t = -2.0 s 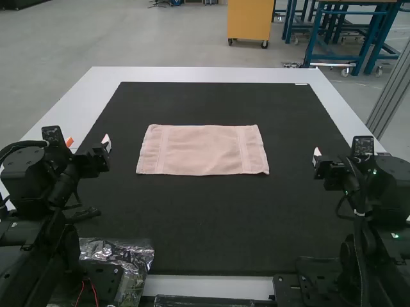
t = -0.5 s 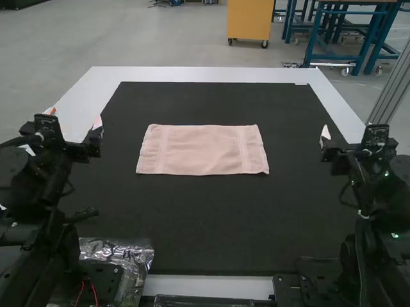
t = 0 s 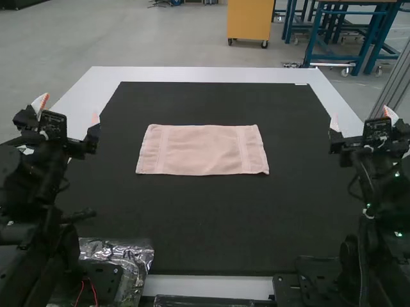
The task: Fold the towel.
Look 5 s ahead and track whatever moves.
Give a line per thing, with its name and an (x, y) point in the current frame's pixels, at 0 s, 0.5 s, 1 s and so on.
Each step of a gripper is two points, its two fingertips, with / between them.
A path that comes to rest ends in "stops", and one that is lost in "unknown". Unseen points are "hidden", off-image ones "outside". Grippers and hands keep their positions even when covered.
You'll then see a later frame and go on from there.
pink towel: (202, 150) (202, 150) (202, 150) (202, 150) (202, 150) (202, 150) (202, 150) (202, 150) (203, 150) (206, 150) (211, 150)
robot's left gripper: (46, 100)/(93, 111) (59, 75)/(98, 78) (85, 119)/(116, 119) (108, 138)/(135, 139) (115, 132)/(140, 133) (120, 133)/(144, 135) (122, 134)/(146, 136) (125, 139)/(146, 140) (140, 141)/(140, 141) (140, 128)/(140, 128) (135, 129)/(157, 132)
robot's right gripper: (339, 118)/(386, 109) (331, 79)/(370, 77) (290, 129)/(317, 130) (265, 149)/(290, 146) (259, 139)/(282, 137) (254, 141)/(277, 139) (252, 137)/(274, 135) (254, 139)/(271, 137) (259, 138)/(259, 138) (267, 130)/(267, 130) (271, 136)/(271, 136)

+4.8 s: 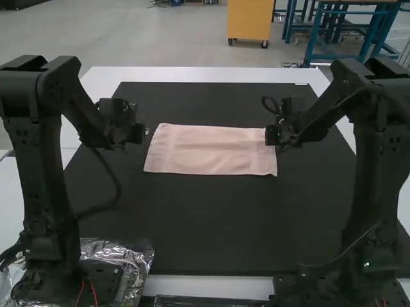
pink towel: (211, 150) (211, 150) (211, 150) (210, 150) (208, 150) (208, 152) (206, 155) (207, 159) (208, 162) stops
robot's left gripper: (138, 130)/(145, 131) (138, 134)/(161, 137) (145, 135)/(161, 137) (157, 137)/(157, 137) (153, 131)/(153, 131) (148, 134)/(148, 134) (145, 139)/(145, 139) (143, 153)/(144, 153) (130, 151)/(154, 153) (130, 148)/(154, 151) (129, 144)/(153, 146)
robot's right gripper: (271, 134)/(271, 134) (271, 135)/(271, 135) (270, 134)/(270, 134) (269, 134)/(269, 134) (269, 135)/(269, 135) (272, 131)/(272, 131) (275, 141)/(275, 141) (276, 157)/(276, 157) (263, 164)/(286, 162) (261, 158)/(284, 157) (259, 161)/(275, 160)

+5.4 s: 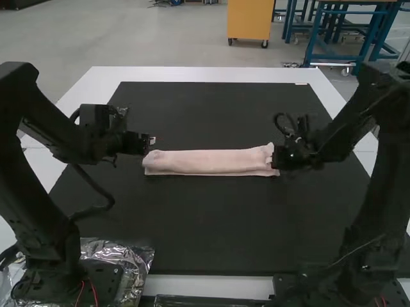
pink towel: (213, 161) (213, 160) (214, 159) (215, 158) (206, 158) stops
robot's left gripper: (128, 137)/(152, 139) (124, 125)/(149, 127) (123, 125)/(149, 127) (123, 126)/(149, 128) (123, 127)/(149, 129) (122, 126)/(148, 128) (118, 122)/(145, 124) (117, 119)/(144, 121) (105, 91)/(135, 94) (65, 47)/(107, 52) outside/(54, 40)
robot's right gripper: (270, 161)/(270, 161) (289, 142)/(290, 142) (238, 144)/(238, 144) (212, 147)/(212, 147) (184, 148)/(193, 146) (197, 125)/(197, 125) (201, 144)/(201, 144) (200, 158)/(200, 158) (203, 108)/(221, 106) (284, 24)/(313, 26) (398, 19)/outside

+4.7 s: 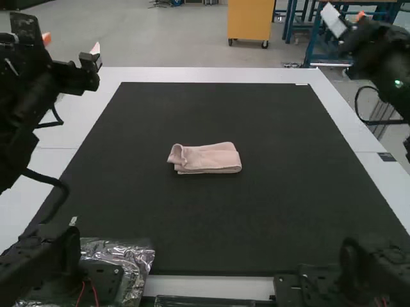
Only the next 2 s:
robot's left gripper: (47, 41)/(94, 47) (1, 52)/(60, 57) (55, 95)/(99, 101) (71, 139)/(108, 139) (69, 140)/(107, 139)
robot's right gripper: (330, 11)/(364, 14) (399, 24)/outside (329, 113)/(372, 112) (324, 148)/(363, 148) (318, 150)/(355, 148)

